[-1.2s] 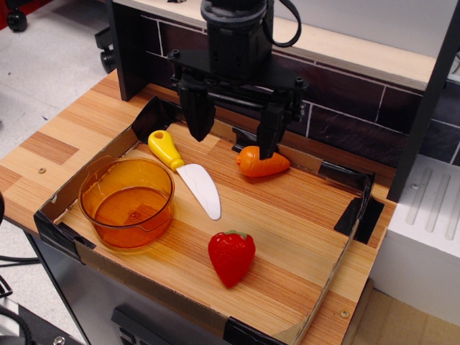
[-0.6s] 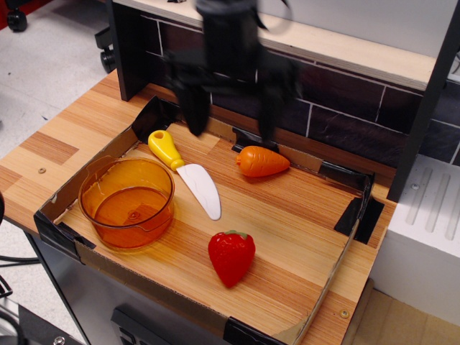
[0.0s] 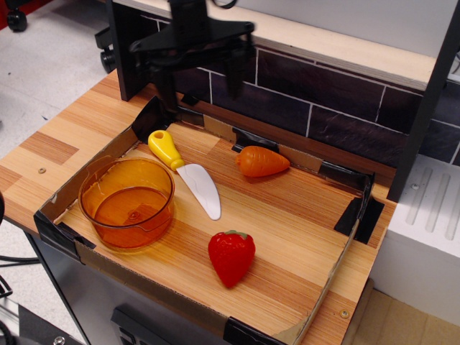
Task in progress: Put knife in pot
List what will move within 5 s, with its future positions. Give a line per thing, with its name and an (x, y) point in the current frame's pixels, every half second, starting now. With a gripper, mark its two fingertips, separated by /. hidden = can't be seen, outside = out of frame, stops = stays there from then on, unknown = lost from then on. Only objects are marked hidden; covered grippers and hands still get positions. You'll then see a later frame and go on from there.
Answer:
toy knife with yellow handle: (185, 172) (185, 172) (185, 172) (184, 174) (181, 176) (191, 172) (202, 165) (192, 164) (164, 167) (146, 180) (139, 199)
black robot gripper: (171, 113)/(236, 98) (151, 135)/(207, 120) (147, 151)/(201, 138) (153, 155)/(199, 142) (160, 154)/(197, 142) (162, 155)/(191, 144) (172, 153)/(200, 140) (163, 151)/(194, 136) (137, 152)/(173, 135) (120, 161)/(163, 142) (112, 172)/(163, 150)

